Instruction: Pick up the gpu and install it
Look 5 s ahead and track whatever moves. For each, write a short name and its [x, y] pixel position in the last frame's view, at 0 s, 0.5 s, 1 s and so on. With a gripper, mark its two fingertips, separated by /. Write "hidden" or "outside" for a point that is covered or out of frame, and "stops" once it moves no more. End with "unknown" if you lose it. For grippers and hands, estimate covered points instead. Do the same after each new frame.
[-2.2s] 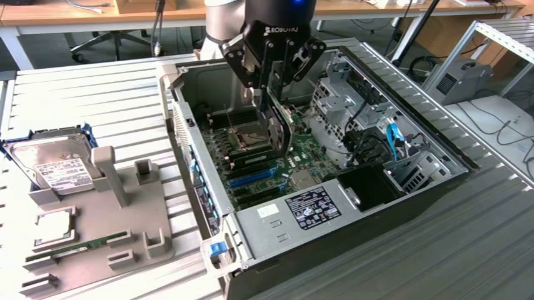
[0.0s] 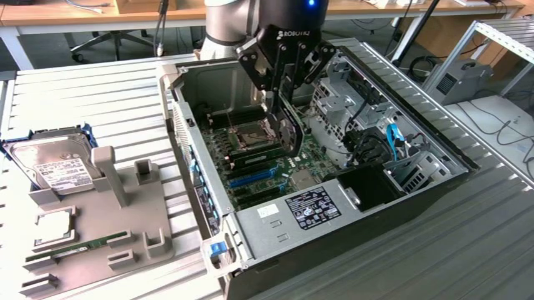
graphics card with black fan: [284, 119] [286, 120] [288, 120] [290, 121] [292, 121] [294, 121] [295, 121] [297, 122] [298, 121] [301, 120] [304, 119]
gripper: [284, 107]/[274, 109] [286, 108]/[276, 110] [289, 109]/[279, 111] [291, 110]/[281, 112] [293, 110]/[283, 112] [294, 111]/[284, 113] [296, 112]/[286, 114] [298, 112]/[288, 114] [300, 111]/[290, 112] [302, 109]/[293, 111] [306, 109]/[296, 110]

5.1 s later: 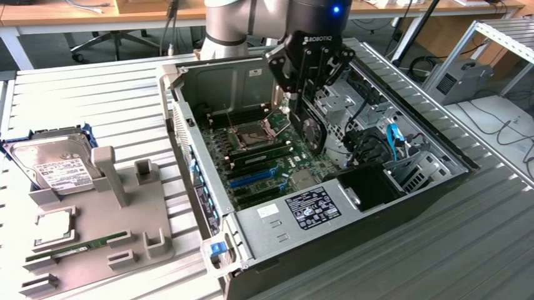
graphics card with black fan: [305, 118] [306, 117] [308, 115] [310, 113] [310, 111] [308, 108] [306, 105] [304, 102] [302, 100] [300, 98] [298, 96]
gripper: [306, 108]/[297, 110] [310, 107]/[301, 109] [314, 106]/[305, 108] [316, 105]/[307, 106] [313, 101]/[305, 103] [311, 97]/[302, 98] [309, 93]/[300, 95] [309, 93]/[300, 94] [307, 91]/[298, 93] [303, 87]/[294, 88] [303, 86]/[295, 88]

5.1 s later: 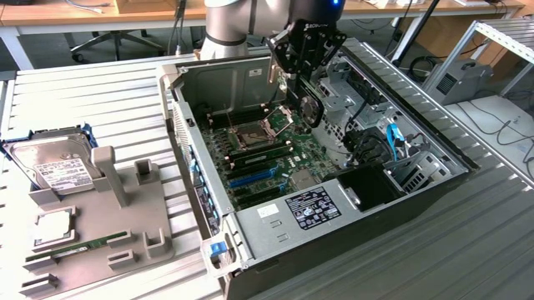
graphics card with black fan: [298, 96] [297, 97] [297, 99] [296, 100] [295, 101] [295, 102] [295, 103] stops
gripper: [303, 86]/[295, 88] [302, 87]/[295, 89] [302, 89]/[294, 91] [301, 90]/[293, 92] [301, 93]/[293, 95] [300, 94]/[292, 96] [300, 96]/[292, 98] [299, 97]/[292, 99] stops

